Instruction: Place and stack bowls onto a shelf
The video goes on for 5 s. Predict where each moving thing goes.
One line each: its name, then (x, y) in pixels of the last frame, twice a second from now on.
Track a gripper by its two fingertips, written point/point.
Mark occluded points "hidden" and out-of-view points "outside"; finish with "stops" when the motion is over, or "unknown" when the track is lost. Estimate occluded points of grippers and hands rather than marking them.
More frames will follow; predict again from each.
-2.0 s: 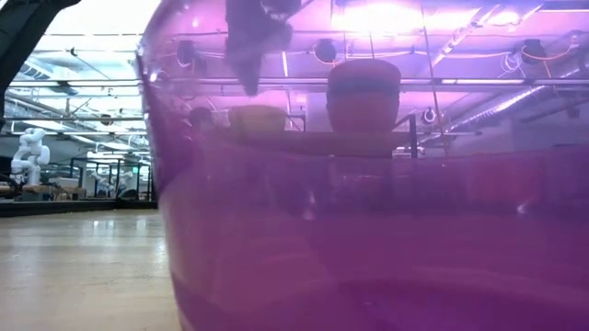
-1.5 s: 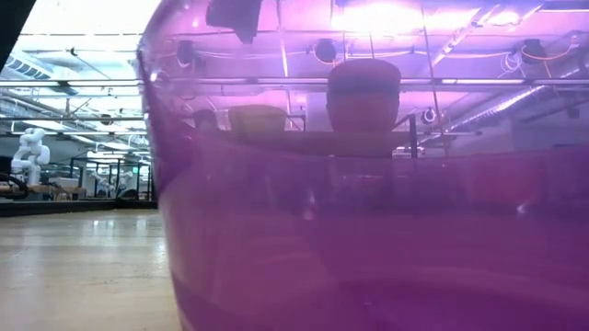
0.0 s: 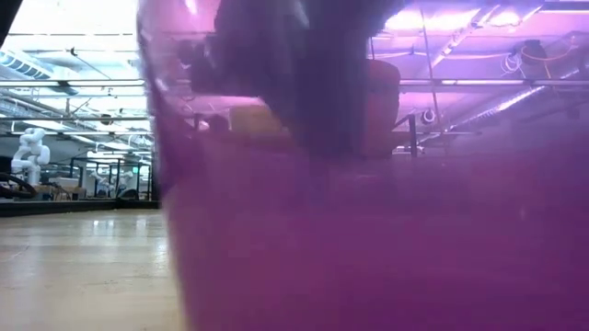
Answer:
translucent purple bowl: (385, 170) (409, 180) (395, 148) (355, 88) (318, 68) (281, 48) (260, 53) (258, 91) (260, 113) stops
robot's left gripper: (329, 143)/(346, 131) (326, 178)/(342, 169) (325, 213)/(327, 212) (300, 125)/(300, 125) (287, 28)/(287, 28) (258, 29)/(258, 29) (245, 55)/(245, 55) (245, 96)/(245, 96) (248, 113)/(249, 112) (249, 103)/(251, 102) (256, 55)/(258, 53)

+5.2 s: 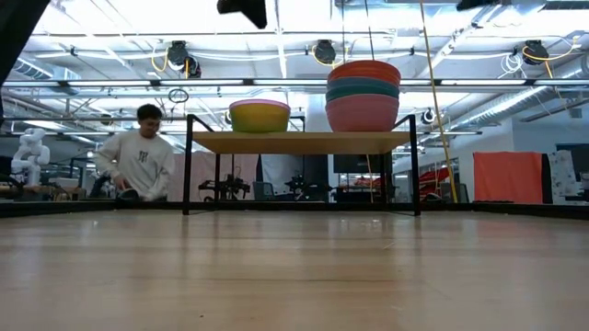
robot's left gripper: (263, 31)/(264, 29) outside outside outside outside outside outside outside outside outside outside
robot's right gripper: (463, 4)/(456, 6) (508, 25)/(499, 31) (572, 44)/(560, 55) (551, 71)/(537, 80) (523, 58)/(509, 67) (509, 48)/(495, 56) (497, 41)/(484, 49) (485, 33)/(473, 41) (486, 33)/(474, 41) (486, 33)/(474, 41) (481, 29)/(469, 37)

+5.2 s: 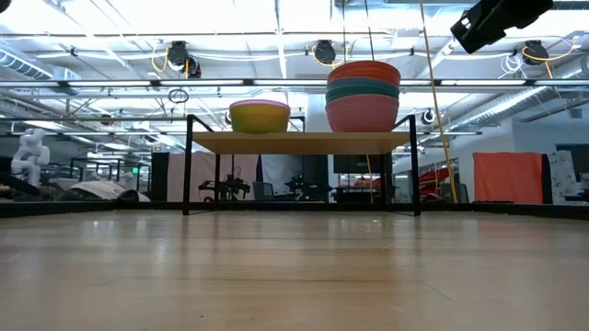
translucent yellow bowl: hidden hidden (166, 51) (243, 28) (251, 54) (256, 75) (254, 93) (254, 103) (252, 103) stops
robot's left gripper: outside outside (211, 30)/(211, 30) (264, 15)/(264, 15) (273, 50)/(273, 50) (275, 72)/(275, 72) (272, 93)/(272, 93) (268, 112)/(269, 112) (263, 110)/(266, 108) stops
robot's right gripper: (481, 29)/(469, 37) (478, 27)/(466, 34) (480, 22)/(468, 29) (476, 25)/(465, 32) (474, 27)/(463, 33) (472, 24)/(462, 30) (473, 23)/(462, 29) (475, 19)/(464, 26) (475, 19)/(464, 25) (471, 24)/(461, 29) (471, 24)/(461, 29)

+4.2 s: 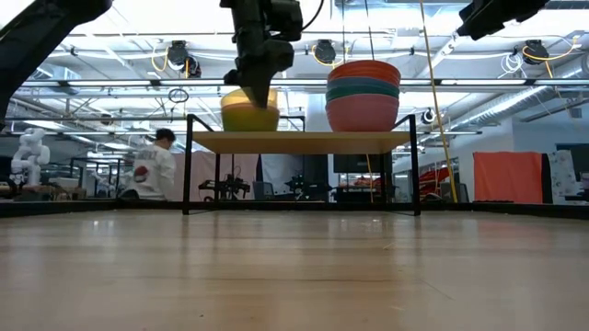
robot's left gripper: (261, 111)/(264, 109) (261, 110)/(264, 109) (262, 109)/(264, 108) (264, 91)/(268, 88) (269, 48)/(272, 43) (266, 35)/(268, 28) (266, 32)/(268, 25) (266, 32)/(268, 25) (266, 32)/(268, 25) (266, 27)/(269, 20) (267, 26)/(268, 19)
robot's right gripper: (471, 24)/(461, 30) (471, 24)/(461, 29) (471, 24)/(461, 29) (471, 24)/(461, 29) (519, 46)/(508, 55) outside outside outside outside outside outside

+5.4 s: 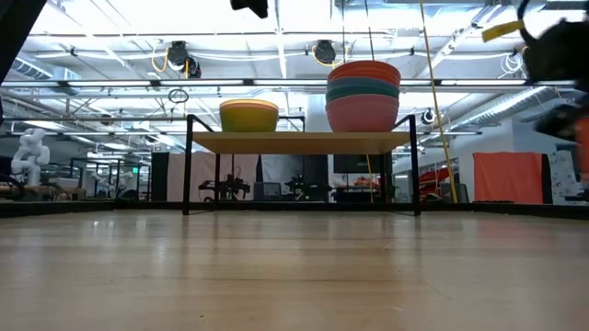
translucent orange bowl: (585, 149) (471, 66) (370, 19) (312, 30) (262, 54) (262, 79) (263, 86) (261, 93) (259, 101) (256, 109) (256, 109)
robot's left gripper: (266, 19)/(266, 12) outside outside outside outside outside outside outside outside outside outside
robot's right gripper: outside (452, 78)/(452, 78) (370, 12)/(370, 12) outside (271, 49)/(271, 49) (268, 76)/(268, 76) (268, 82)/(268, 82) (265, 80)/(265, 80) (276, 35)/(276, 36) outside outside

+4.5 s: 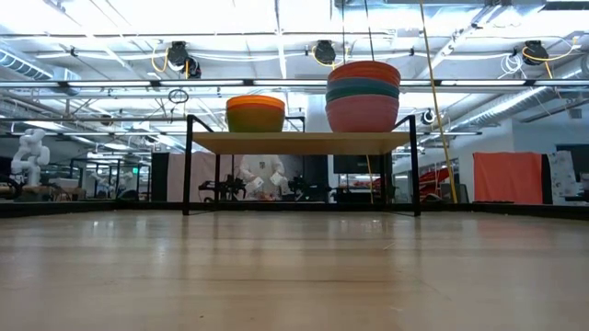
robot's left gripper: outside outside outside outside outside outside outside outside (129, 24)/(124, 19) (143, 59)/(139, 54) (153, 86)/(149, 83)
robot's right gripper: outside outside outside outside outside outside outside outside (466, 22)/(461, 25) (454, 63)/(450, 66) (451, 76)/(447, 79)

